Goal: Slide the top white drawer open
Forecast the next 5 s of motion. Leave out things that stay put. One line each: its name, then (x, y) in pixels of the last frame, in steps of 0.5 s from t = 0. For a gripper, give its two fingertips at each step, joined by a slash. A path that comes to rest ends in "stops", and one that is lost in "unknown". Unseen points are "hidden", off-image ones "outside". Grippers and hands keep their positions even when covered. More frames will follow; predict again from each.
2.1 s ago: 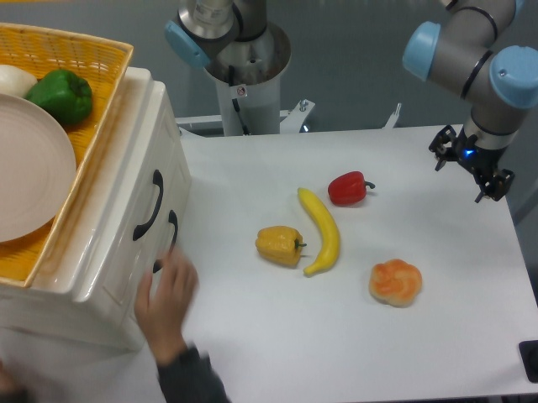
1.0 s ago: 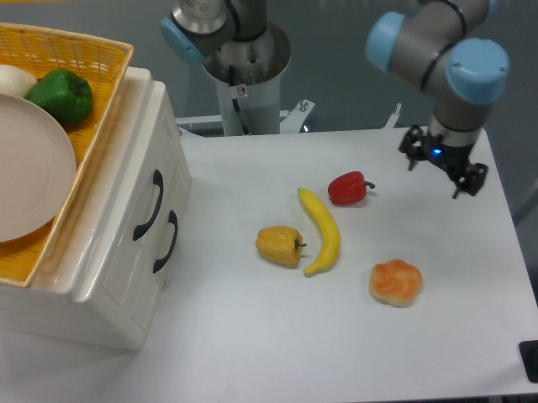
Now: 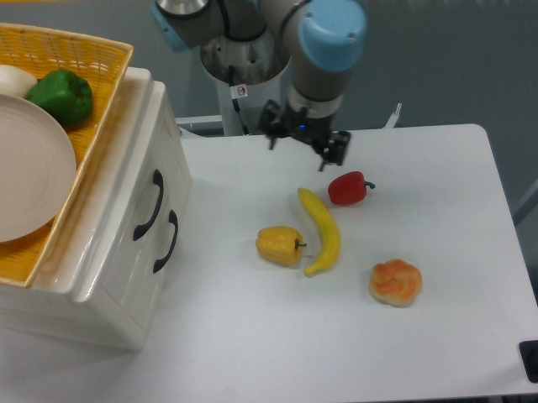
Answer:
gripper: (317, 163)/(272, 143) (252, 176)/(204, 161) (244, 197)/(194, 185) (231, 203)/(181, 193) (218, 205)/(168, 194) (214, 212)/(165, 199) (209, 212)/(160, 199) (205, 213)/(156, 199) (204, 214)/(155, 201) (205, 215)/(157, 202) (209, 213)/(161, 199)

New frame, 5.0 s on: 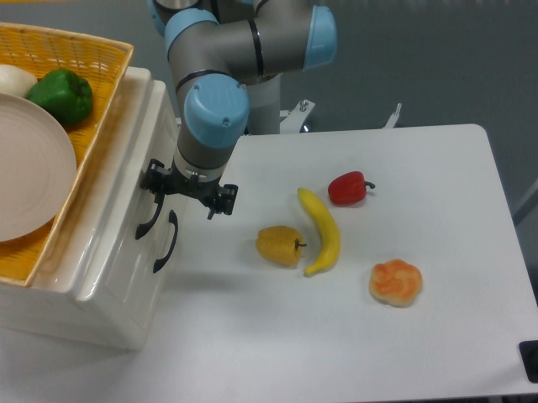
top white drawer: (71, 197) (76, 198) (80, 198) (84, 199) (95, 200) (105, 202) (117, 204) (131, 206) (144, 209) (156, 211) (170, 211)
gripper: (209, 213)/(161, 199) (209, 214)/(162, 198) (213, 216)/(165, 200) (221, 216)/(173, 200) (232, 217)/(184, 201) (240, 217)/(193, 202) (253, 220)/(205, 206) (268, 224)/(220, 209) (280, 227)/(232, 212) (293, 231)/(245, 218) (309, 229)/(261, 215)

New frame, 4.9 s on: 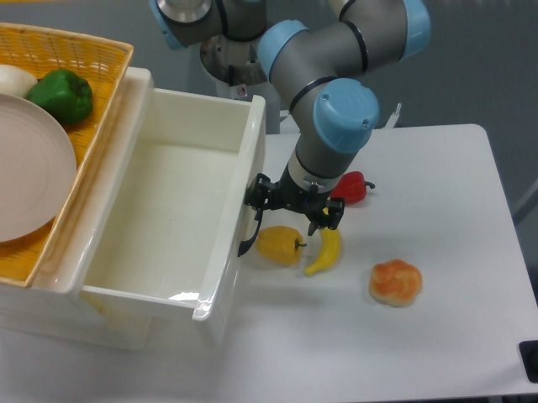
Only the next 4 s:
gripper: (308, 230)/(260, 216) (313, 231)/(265, 217) (312, 233)/(265, 219) (313, 236)/(266, 222) (317, 235)/(270, 221) (348, 233)/(299, 214) (398, 219)/(347, 207) (442, 230)/(393, 216) (468, 234)/(421, 214)

